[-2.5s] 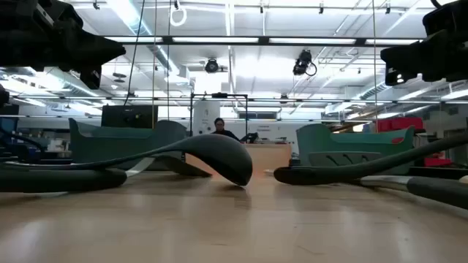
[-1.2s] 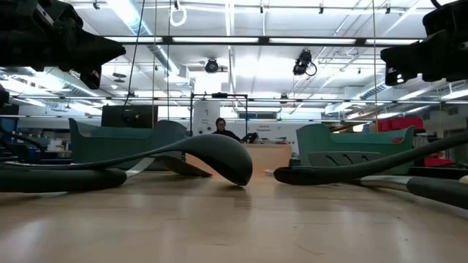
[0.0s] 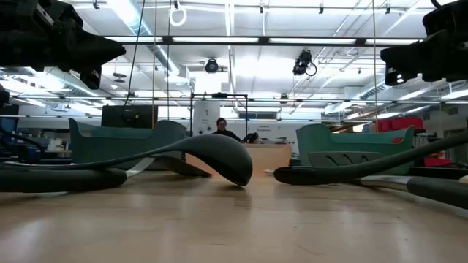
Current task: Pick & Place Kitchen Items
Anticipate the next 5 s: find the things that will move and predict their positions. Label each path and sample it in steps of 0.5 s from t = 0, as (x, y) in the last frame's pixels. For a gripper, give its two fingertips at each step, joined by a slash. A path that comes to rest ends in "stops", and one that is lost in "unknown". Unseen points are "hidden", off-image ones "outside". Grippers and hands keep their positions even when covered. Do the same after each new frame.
robot's left gripper: (125, 52)/(123, 49) (125, 52)/(123, 49) (125, 52)/(123, 49) (125, 52)/(123, 49) (125, 52)/(123, 49) (126, 53)/(125, 49) (126, 40)/(124, 36) (125, 32)/(123, 28) (119, 2)/outside outside outside
robot's right gripper: (382, 55)/(380, 56) (382, 55)/(380, 56) (382, 55)/(380, 56) (382, 55)/(380, 56) (382, 53)/(380, 54) (384, 23)/(382, 25) outside outside outside outside outside

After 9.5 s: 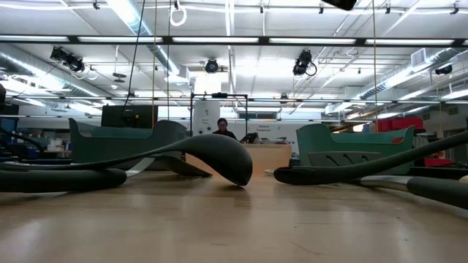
robot's right gripper: outside (352, 2)/(351, 5) (379, 12)/(374, 34) (401, 23)/(389, 55) (421, 69)/(408, 94) (428, 107)/(415, 126) (424, 127)/(411, 143) (425, 158)/(412, 168) (440, 176)/(423, 184) (441, 177)/(429, 183) (441, 178)/(435, 181)

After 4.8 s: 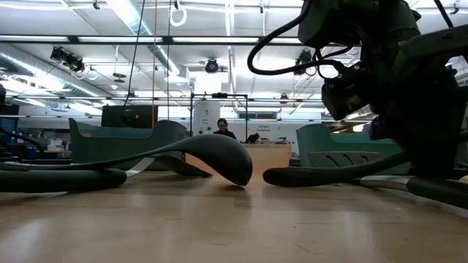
black plastic serving spoon: (385, 164) (382, 159) (380, 157) (385, 156) (385, 122) (382, 65) (394, 35) (377, 32) (334, 31) (310, 26) (289, 22)
robot's right gripper: (440, 178)/(432, 182) (441, 178)/(438, 180) (441, 178)/(438, 180) (443, 178)/(440, 180) (443, 141)/(440, 143) (418, 87)/(415, 91) (371, 35)/(369, 40) (316, 3)/(315, 8) outside outside outside

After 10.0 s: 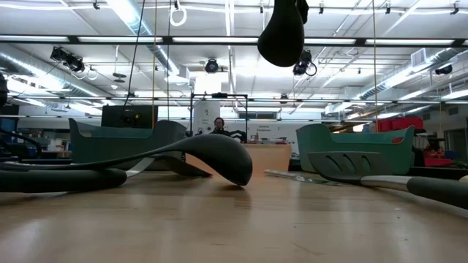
black plastic serving spoon: (282, 28) (282, 27) (282, 26) (282, 26) (283, 25) (284, 23) (284, 22) (279, 21) (253, 22) (230, 26) (203, 32)

